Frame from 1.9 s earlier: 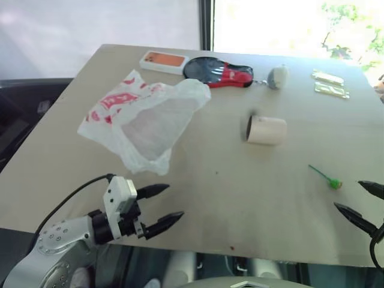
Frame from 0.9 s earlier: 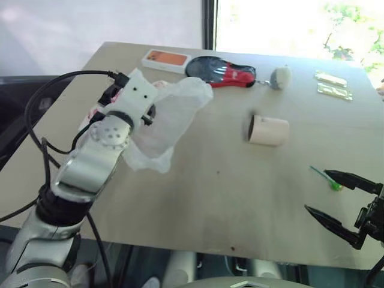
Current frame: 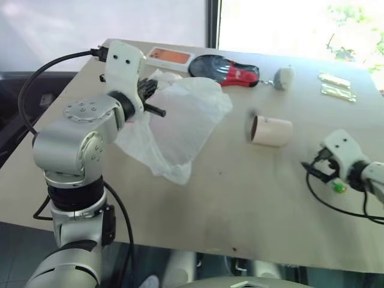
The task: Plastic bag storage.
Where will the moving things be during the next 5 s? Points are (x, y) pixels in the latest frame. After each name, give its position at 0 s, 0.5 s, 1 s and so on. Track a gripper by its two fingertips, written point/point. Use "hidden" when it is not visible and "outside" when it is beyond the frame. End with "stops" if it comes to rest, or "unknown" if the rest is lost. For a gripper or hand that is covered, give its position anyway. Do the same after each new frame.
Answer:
white plastic bag with red print: (163, 120) (171, 125) (171, 123) (171, 123) (171, 123) (171, 123) (171, 123) (170, 123) stops
small green-stemmed artificial flower: (332, 182) (328, 178) (304, 200) (271, 201) (263, 201) (262, 195) (259, 192) (236, 181) (190, 158) hidden hidden
left gripper: (155, 81)/(158, 83) (164, 83)/(167, 86) (166, 82)/(169, 85) (167, 82)/(169, 85) (167, 82)/(170, 85) (165, 80)/(168, 83) (164, 81)/(167, 83) (163, 81)/(166, 83) stops
right gripper: (320, 152)/(301, 163) (332, 179)/(328, 185) (299, 184)/(298, 187) (289, 182)/(278, 197) (266, 176)/(258, 201) (261, 176)/(260, 204) (256, 174)/(260, 201) (235, 166)/(237, 187) (193, 148)/(193, 159) (188, 120)/(181, 137) (229, 114)/(224, 136)

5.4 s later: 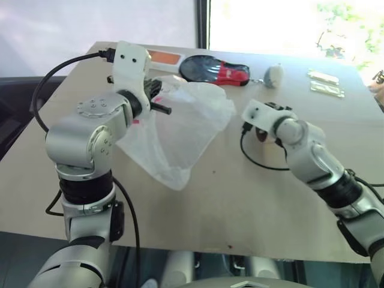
white plastic bag with red print: (167, 123) (167, 123) (165, 121) (165, 120) (164, 120) (162, 120) (159, 120) (157, 120) (156, 120) (153, 82) (201, 52)
pale pink cup: (270, 129) (277, 130) (222, 139) hidden hidden hidden hidden hidden (147, 115) (155, 93) (208, 64)
left gripper: (160, 81)/(162, 83) (161, 79)/(164, 82) (161, 76)/(163, 79) (161, 78)/(163, 81) (167, 80)/(169, 83) (183, 81)/(187, 86) (172, 107)/(183, 118) (172, 121)/(180, 128) (172, 135)/(176, 138) (93, 35)/(99, 36) (102, 0)/(109, 0)
right gripper: (262, 109)/(258, 134) (274, 119)/(269, 133) (228, 119)/(229, 127) (209, 101)/(199, 119) (211, 96)/(204, 109) (221, 94)/(219, 98) (222, 92)/(220, 95) (221, 94)/(220, 98) (221, 97)/(219, 100) (225, 30)/(223, 33) (295, 1)/(293, 2)

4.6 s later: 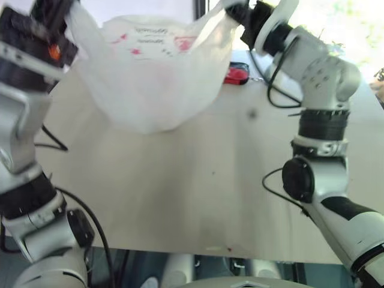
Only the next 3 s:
white plastic bag with red print: (152, 70) (213, 48) (246, 101) (239, 121) (238, 130) stops
pale pink cup: (157, 85) (221, 59) (243, 96) hidden hidden hidden hidden
left gripper: (67, 0)/(74, 1) (111, 0)/(118, 0) (194, 91)/(196, 92) (171, 146)/(184, 157) (166, 170)/(182, 188) (167, 162)/(184, 180) (167, 162)/(184, 180)
right gripper: (227, 7)/(225, 11) (312, 0)/(310, 0) (293, 88)/(292, 91) (317, 145)/(297, 161) (339, 169)/(311, 190) (350, 168)/(322, 187) (353, 169)/(325, 188)

